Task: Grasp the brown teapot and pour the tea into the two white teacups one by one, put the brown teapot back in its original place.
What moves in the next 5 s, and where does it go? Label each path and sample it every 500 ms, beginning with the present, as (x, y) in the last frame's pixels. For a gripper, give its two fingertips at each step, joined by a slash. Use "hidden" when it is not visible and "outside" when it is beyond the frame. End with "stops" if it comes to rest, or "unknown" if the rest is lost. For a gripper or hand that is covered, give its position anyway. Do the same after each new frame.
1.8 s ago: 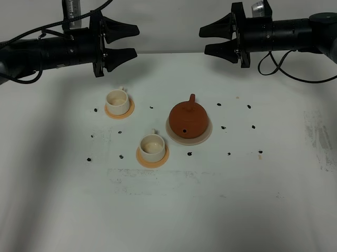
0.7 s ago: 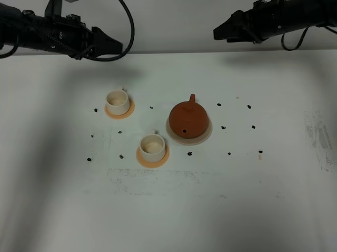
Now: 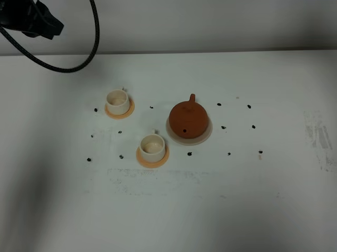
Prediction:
left gripper: (63, 26)/(54, 36) (16, 7)/(16, 36) outside outside outside outside outside outside outside outside outside
right gripper: outside (306, 1)/(309, 5) (271, 20)/(276, 40) (241, 44)/(243, 60) (212, 66)/(212, 79) (199, 77)/(196, 90) (184, 72)/(181, 84) (178, 68)/(175, 80) (174, 53)/(172, 65) (187, 60)/(179, 69) (190, 72)/(184, 79)

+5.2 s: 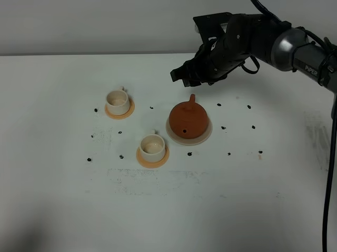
right gripper: (189, 77)/(185, 84) (189, 82)/(185, 87) (191, 89)/(186, 93) (193, 96)/(187, 99) (198, 97)/(192, 99) (203, 97)/(197, 99) (207, 95)/(201, 98) (212, 94)/(205, 97) (214, 89)/(206, 93) (216, 72)/(207, 79) (218, 83)/(208, 91)

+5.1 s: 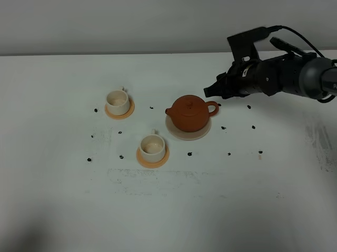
right gripper: (218, 86)/(208, 93) (218, 101)/(212, 111) (219, 104)/(214, 115) (219, 105)/(215, 116) (218, 105)/(215, 117) (218, 108)/(216, 119) (218, 112)/(216, 123) (216, 115)/(215, 126) (220, 115)/(218, 127) (226, 114)/(223, 127) (232, 112)/(227, 127)

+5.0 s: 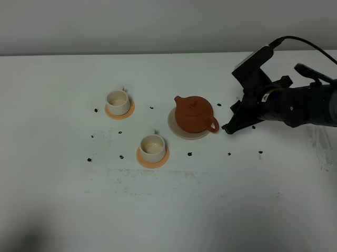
right gripper: (232, 112)/(227, 127) (226, 120)/(222, 133) (220, 125)/(218, 138) (218, 127)/(217, 139) (215, 126)/(214, 138) (211, 128)/(212, 140) (210, 130)/(211, 142) (209, 132)/(210, 143) (213, 118)/(211, 126) (221, 95)/(214, 100) (214, 101)/(204, 103)

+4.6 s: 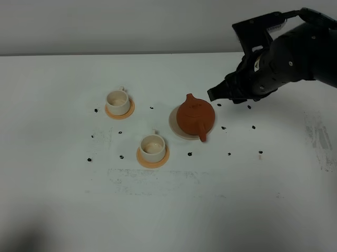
right gripper: (222, 92)/(214, 97) (212, 102)/(203, 104) (206, 110)/(194, 112) (208, 118)/(195, 120) (209, 123)/(195, 126) (211, 126)/(196, 130) (212, 130)/(197, 134) (213, 130)/(198, 135) (213, 129)/(199, 133) (214, 127)/(200, 132) (211, 130)/(201, 134)

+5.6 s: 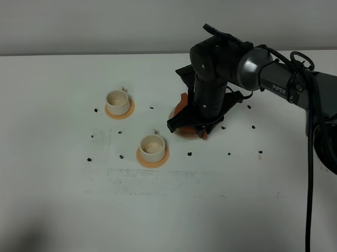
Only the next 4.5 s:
brown clay teapot: (193, 116) (192, 116) (191, 116) (190, 113) (189, 108) (183, 100) (159, 121) (171, 137) (178, 138) (181, 145)
right gripper: (207, 133)/(202, 137) (205, 133)/(200, 136) (203, 132)/(199, 135) (202, 127)/(198, 130) (201, 119)/(198, 123) (199, 109)/(196, 114) (181, 123)/(179, 129) (193, 139)/(191, 144) (201, 139)/(198, 144) (203, 146)/(201, 150)

